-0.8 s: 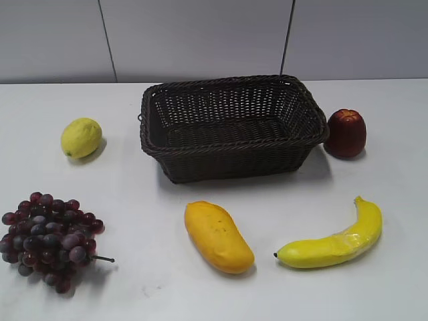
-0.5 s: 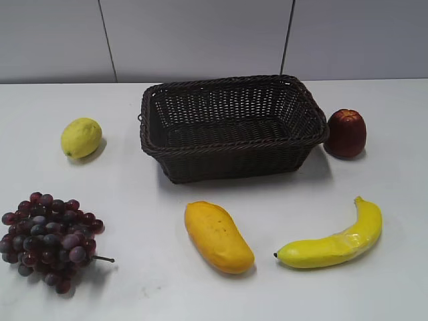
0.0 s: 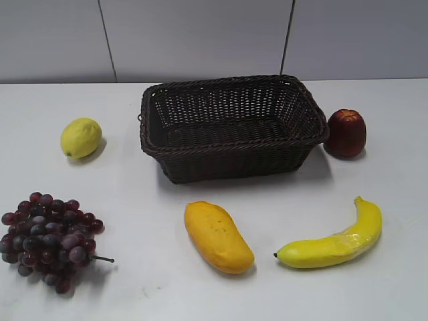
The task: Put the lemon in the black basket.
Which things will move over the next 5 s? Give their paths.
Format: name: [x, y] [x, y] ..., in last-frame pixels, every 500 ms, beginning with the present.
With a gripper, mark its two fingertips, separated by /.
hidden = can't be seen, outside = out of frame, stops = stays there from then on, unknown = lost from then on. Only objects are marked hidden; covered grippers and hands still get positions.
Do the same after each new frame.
yellow lemon: [81, 138] [81, 138] [81, 138] [81, 138] [81, 138] [76, 120] [123, 72] [182, 84] [227, 110] [270, 115] [275, 116]
robot's left gripper: outside outside outside/[39, 126] [69, 126]/[105, 131] [90, 143]/[120, 148] [90, 149]/[116, 153] [123, 58]/[152, 60] [212, 95]/[240, 102] [214, 102]/[247, 111] [125, 47]/[165, 59] outside/[23, 153]

